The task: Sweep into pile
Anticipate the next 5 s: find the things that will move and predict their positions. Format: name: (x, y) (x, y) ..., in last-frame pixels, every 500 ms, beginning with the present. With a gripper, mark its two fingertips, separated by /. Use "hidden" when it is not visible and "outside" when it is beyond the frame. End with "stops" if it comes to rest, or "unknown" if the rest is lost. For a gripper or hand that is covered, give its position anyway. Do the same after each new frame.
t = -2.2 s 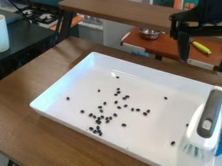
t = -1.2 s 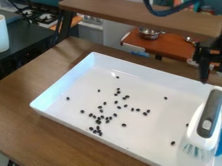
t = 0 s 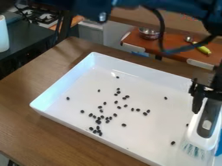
white scrub brush with gray handle: (205, 123) (195, 122) (185, 122) (162, 115) (130, 105) (101, 100) (102, 105) (142, 116) (182, 127) (214, 138) (211, 144)
black beans: (112, 113) (111, 113) (111, 113) (109, 112) (104, 112) (92, 111) (79, 109) stops
black robot gripper: (195, 114)/(221, 123) (186, 114)/(211, 121) (177, 113)/(200, 119) (154, 105)/(173, 111) (122, 95)/(139, 100) (93, 89)/(108, 94) (94, 91)/(108, 97) (134, 102)/(149, 107) (175, 112)/(189, 117) (207, 123)/(221, 126) (201, 129)/(220, 131)

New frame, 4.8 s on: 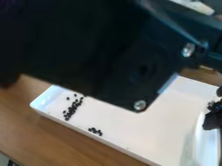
white scrub brush with gray handle: (214, 144) (206, 144) (198, 145) (173, 139) (131, 123) (108, 115) (117, 117) (162, 130) (159, 131) (132, 123) (104, 113)
black robot gripper: (205, 129)/(221, 131) (196, 129)/(218, 132) (188, 129)/(214, 132) (161, 119)/(188, 128) (121, 102)/(145, 113) (100, 92)/(120, 104) (108, 95)/(129, 107) (150, 108)/(176, 120) (149, 111)/(173, 124) (121, 102)/(142, 114) (94, 87)/(110, 100)

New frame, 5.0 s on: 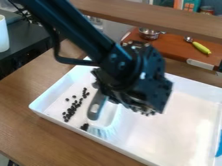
white scrub brush with gray handle: (104, 113) (78, 104) (96, 97) (160, 102) (188, 113) (183, 98) (160, 85) (138, 79) (126, 76) (116, 75) (105, 79)
black beans: (77, 109) (69, 106) (68, 105) stops
black robot gripper: (94, 87)/(110, 100) (70, 81)/(85, 93) (83, 73)/(97, 84) (140, 81)/(165, 88) (170, 94)/(198, 100) (167, 82)/(193, 86) (145, 72)/(170, 74) (123, 66)/(147, 68) (111, 63)/(134, 65) (101, 62)/(123, 64) (88, 66)/(111, 68)

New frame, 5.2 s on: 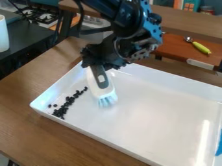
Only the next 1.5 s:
white scrub brush with gray handle: (101, 80) (86, 86) (102, 76) (120, 73)
black robot gripper: (83, 67)/(106, 69) (65, 70)/(88, 73) (79, 62)/(103, 63) (99, 61)/(122, 59)

